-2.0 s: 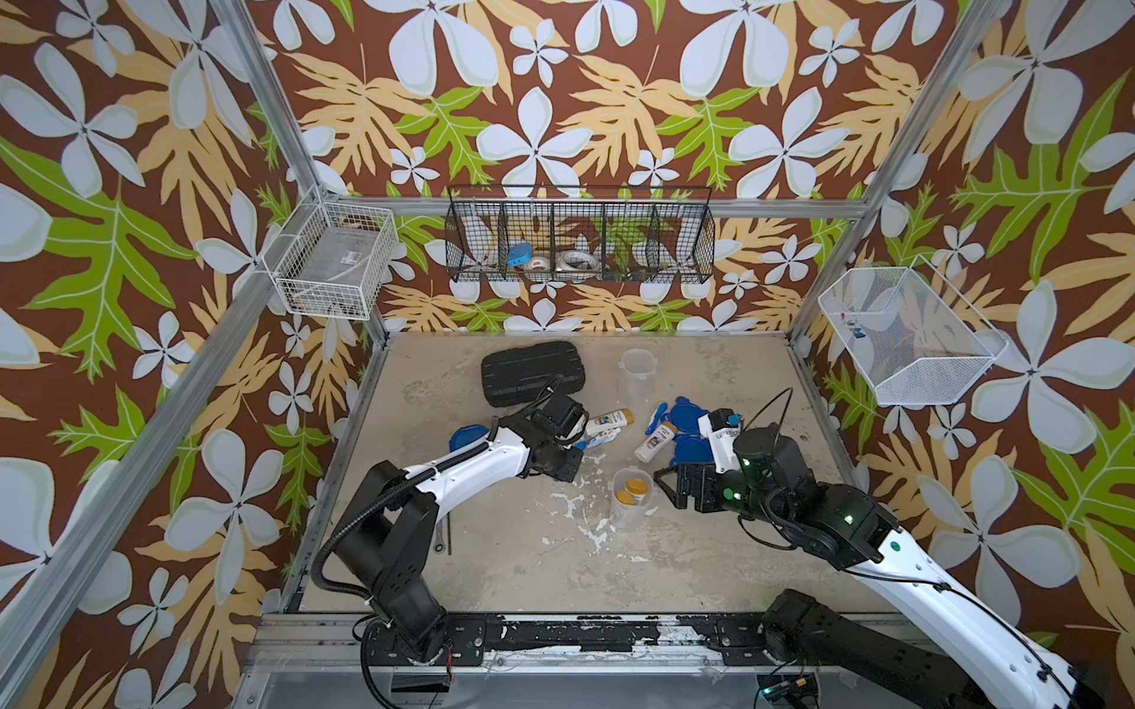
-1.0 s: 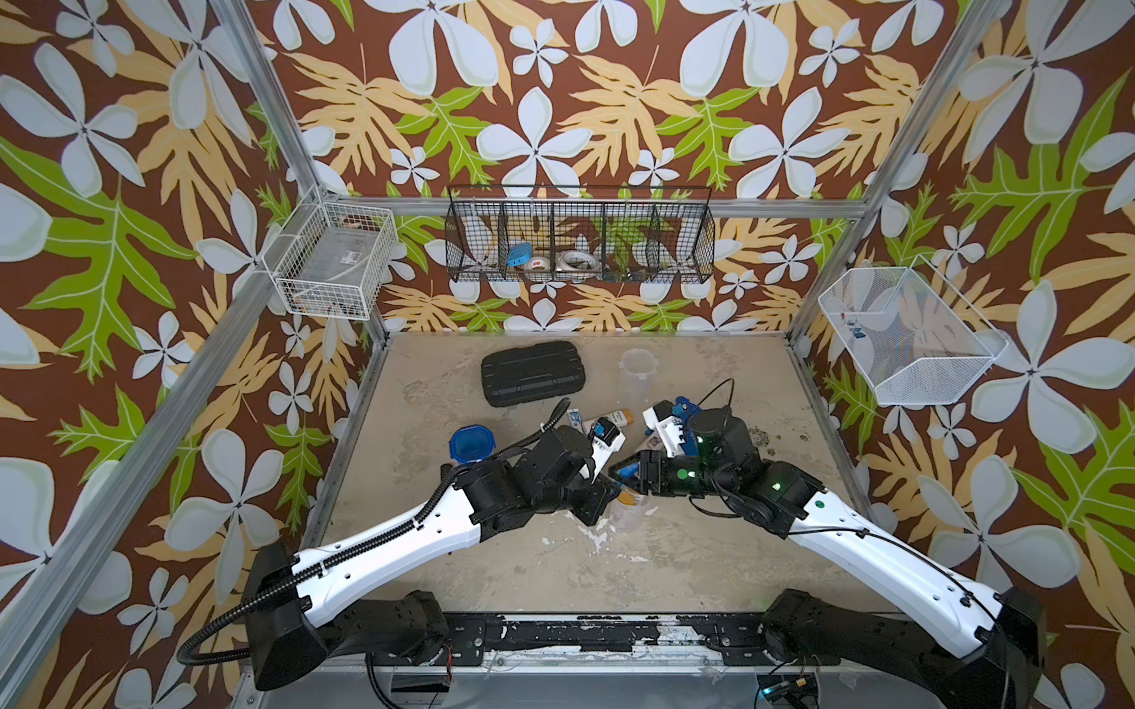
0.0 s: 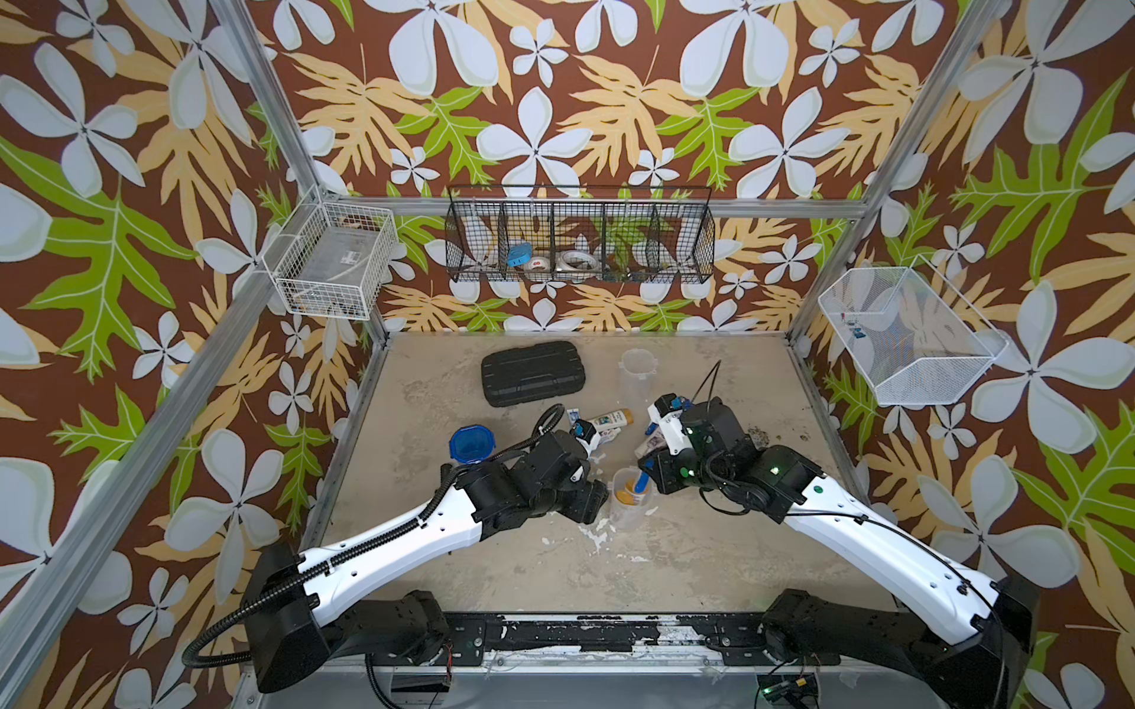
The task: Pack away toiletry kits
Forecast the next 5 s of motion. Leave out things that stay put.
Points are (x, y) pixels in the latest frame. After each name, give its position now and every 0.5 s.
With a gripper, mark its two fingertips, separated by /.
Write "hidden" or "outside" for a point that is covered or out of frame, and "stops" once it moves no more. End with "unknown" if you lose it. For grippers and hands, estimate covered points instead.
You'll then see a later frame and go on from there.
small toothpaste tube: (576, 422) hidden hidden hidden hidden hidden (612, 450) (626, 462) (632, 470) (637, 485) (640, 492)
robot's left gripper: (576, 480)/(606, 494) (567, 447)/(599, 452) (573, 430)/(596, 430) (569, 436)/(587, 436) (576, 429)/(579, 429) (576, 431)/(579, 432) (607, 467)/(610, 469) (618, 474)/(620, 476) (609, 467)/(629, 480) (585, 460)/(611, 471) (580, 453)/(609, 463)
robot's right gripper: (640, 463)/(646, 461) (635, 480)/(642, 477) (635, 481)/(648, 475) (629, 474)/(649, 466) (633, 471)/(654, 463) (626, 474)/(654, 469) (609, 465)/(631, 468) (611, 461)/(624, 464) (622, 460)/(624, 460) (637, 461)/(639, 460) (636, 478)/(638, 477)

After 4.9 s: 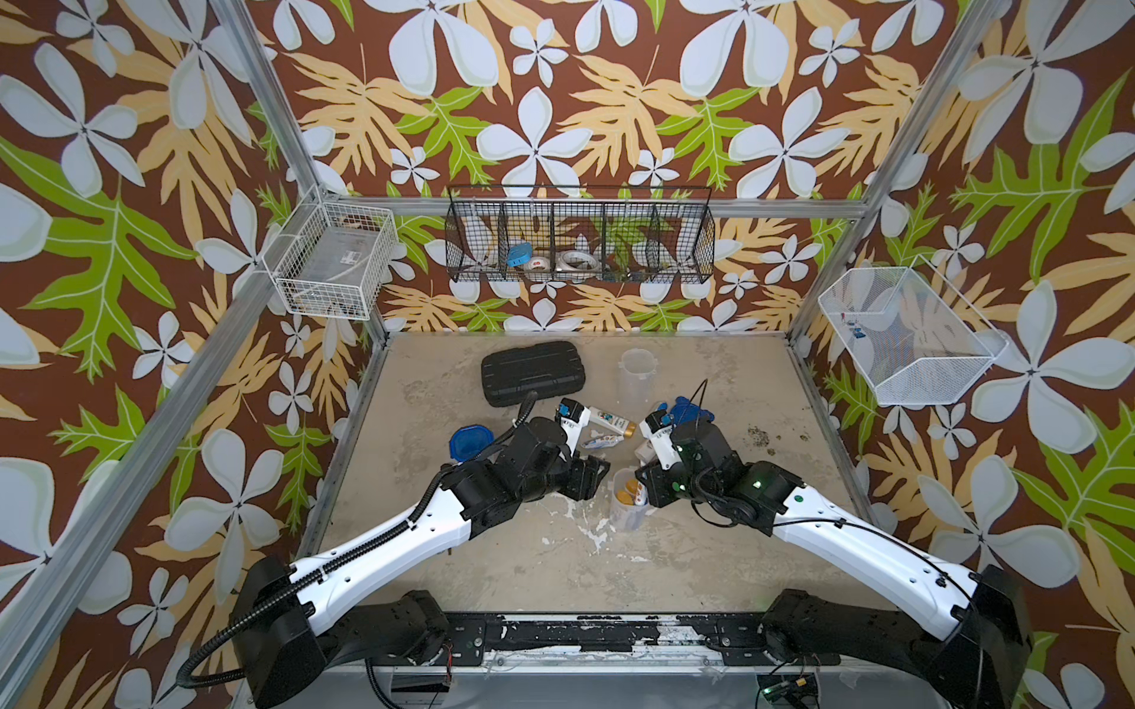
blue clip lid: hidden hidden hidden (693, 454) (693, 454) (693, 454) (690, 455) (692, 459) (698, 461) (685, 468) (652, 487)
robot's left gripper: (580, 454)/(608, 465) (582, 458)/(611, 467) (590, 442)/(617, 451) (590, 423)/(621, 432) (587, 425)/(624, 434) (585, 420)/(623, 428) (578, 416)/(617, 424) (574, 415)/(613, 423) (570, 418)/(609, 427) (553, 431)/(593, 441) (540, 445)/(581, 455)
robot's right gripper: (637, 474)/(639, 473) (630, 482)/(643, 476) (640, 469)/(653, 465) (674, 462)/(711, 463) (688, 455)/(729, 462) (678, 450)/(718, 455) (672, 448)/(712, 451) (672, 449)/(708, 452) (680, 449)/(718, 450) (656, 465)/(696, 460) (627, 484)/(669, 475)

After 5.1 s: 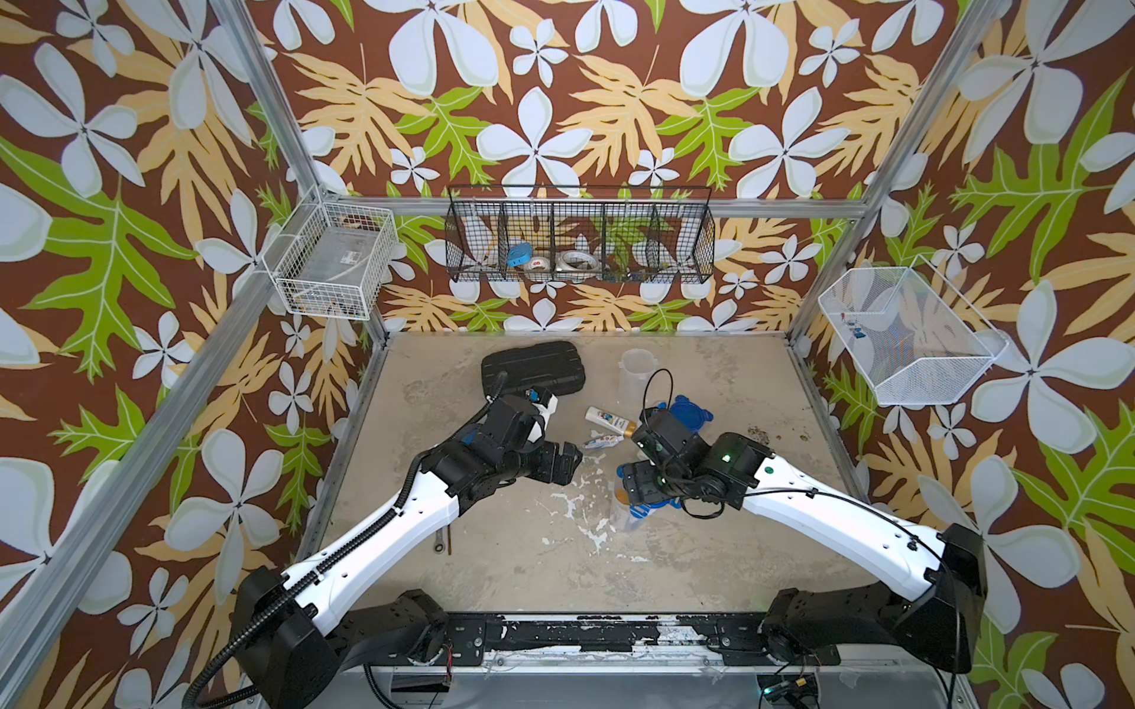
robot's left gripper: (539, 446)/(580, 456) (537, 451)/(578, 461) (537, 453)/(578, 464) (538, 454)/(578, 464) (538, 453)/(579, 463) (558, 451)/(594, 461) (602, 481)/(630, 491) (605, 480)/(629, 489) (606, 491)/(630, 498) (611, 495)/(634, 500) (616, 501)/(638, 503)
robot's right gripper: (626, 483)/(667, 473) (619, 487)/(656, 469) (614, 493)/(648, 471) (614, 494)/(647, 470) (610, 496)/(648, 469) (630, 476)/(673, 458) (646, 500)/(674, 493) (647, 497)/(672, 492) (642, 499)/(663, 495) stops

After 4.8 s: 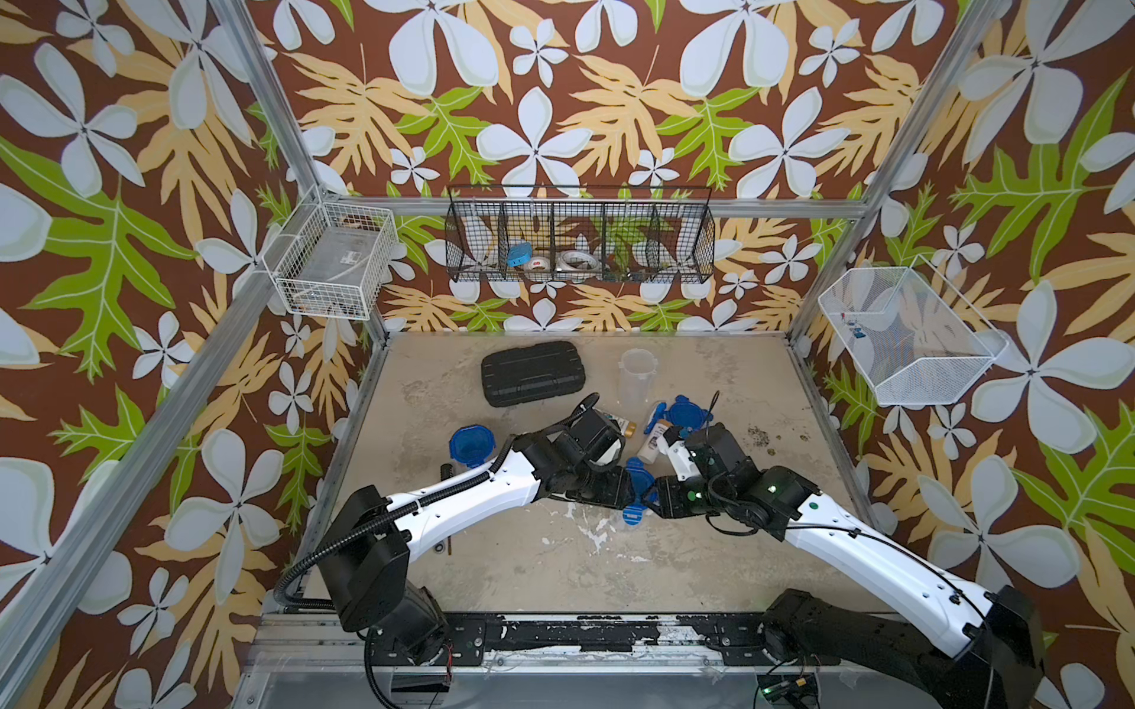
blue clip lid: (630, 491) (632, 490) (633, 487) (633, 487) (637, 487) (644, 482) (646, 478) stops
robot's left gripper: (613, 498)/(635, 502) (618, 502)/(640, 504) (616, 500)/(638, 502) (615, 500)/(637, 501) (611, 490)/(638, 492) (613, 467)/(639, 470) (621, 457)/(641, 460) (615, 462)/(631, 464) (617, 474)/(635, 477) (613, 450)/(638, 456) (631, 446)/(653, 454)
robot's right gripper: (639, 500)/(655, 498) (640, 500)/(655, 498) (638, 496)/(653, 495) (635, 495)/(652, 494) (637, 483)/(655, 480) (648, 478)/(668, 476) (654, 477)/(681, 473) (667, 498)/(693, 496) (668, 478)/(692, 479) (678, 457)/(709, 457) (676, 493)/(701, 496)

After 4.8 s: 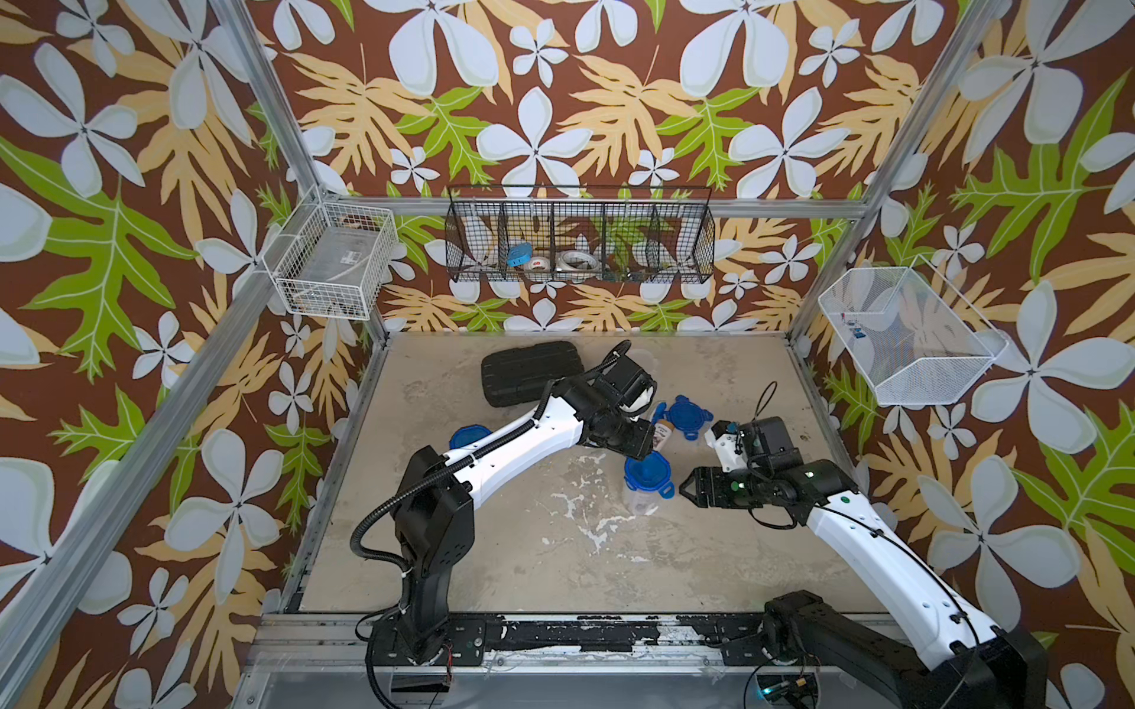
blue clip lid: (647, 471) (647, 473) (647, 475) (648, 475) (649, 478) (649, 482) (648, 485) (645, 488) stops
robot's left gripper: (629, 442)/(651, 450) (633, 452)/(653, 460) (634, 455)/(655, 461) (636, 456)/(655, 462) (637, 457)/(656, 463) (633, 469)/(652, 473) (634, 479)/(655, 481) (624, 476)/(651, 479) (608, 464)/(645, 469) (620, 463)/(662, 483) (626, 460)/(662, 497)
robot's right gripper: (680, 490)/(708, 491) (671, 494)/(694, 497) (674, 491)/(698, 494) (670, 506)/(693, 509) (663, 504)/(685, 509) (665, 501)/(688, 507) (666, 502)/(688, 509) (665, 497)/(687, 503) (666, 499)/(689, 504) (669, 498)/(698, 505) (675, 509)/(708, 518)

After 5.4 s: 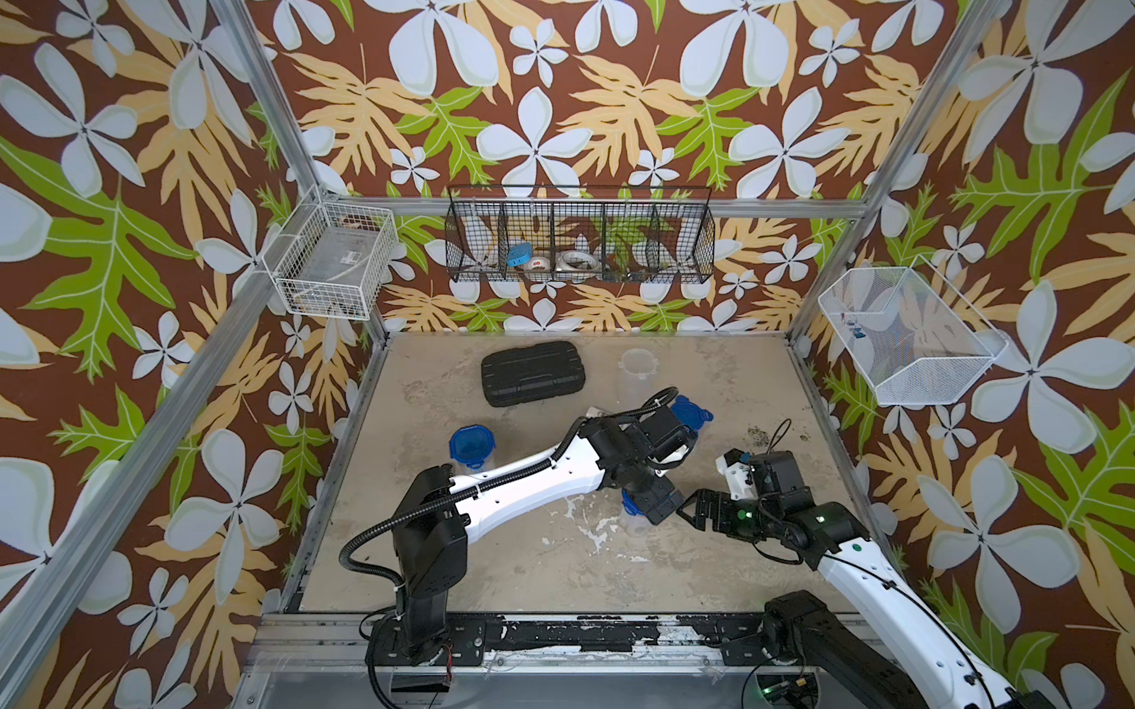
clear container with orange-capped bottle: (644, 500) (644, 500) (645, 500) (627, 494) (573, 472) (538, 447) stops
blue clip lid: (644, 495) (645, 495) (647, 495) (628, 486) (572, 460) (536, 435) (532, 432) (530, 431) hidden hidden hidden
robot's left gripper: (637, 470)/(670, 509) (636, 477)/(667, 514) (638, 478)/(670, 513) (628, 474)/(662, 508) (548, 449)/(588, 464) (518, 419)/(558, 427) (511, 417)/(554, 427) (505, 390)/(551, 403) (523, 432)/(571, 441) (541, 429)/(587, 437) (542, 432)/(587, 439)
robot's right gripper: (678, 510)/(712, 520) (682, 507)/(716, 517) (689, 501)/(725, 512) (692, 495)/(727, 505) (691, 482)/(728, 490) (695, 476)/(733, 483) (692, 453)/(730, 460) (676, 412)/(714, 419) (646, 347)/(678, 352) (644, 364)/(663, 365) (656, 368)/(659, 368)

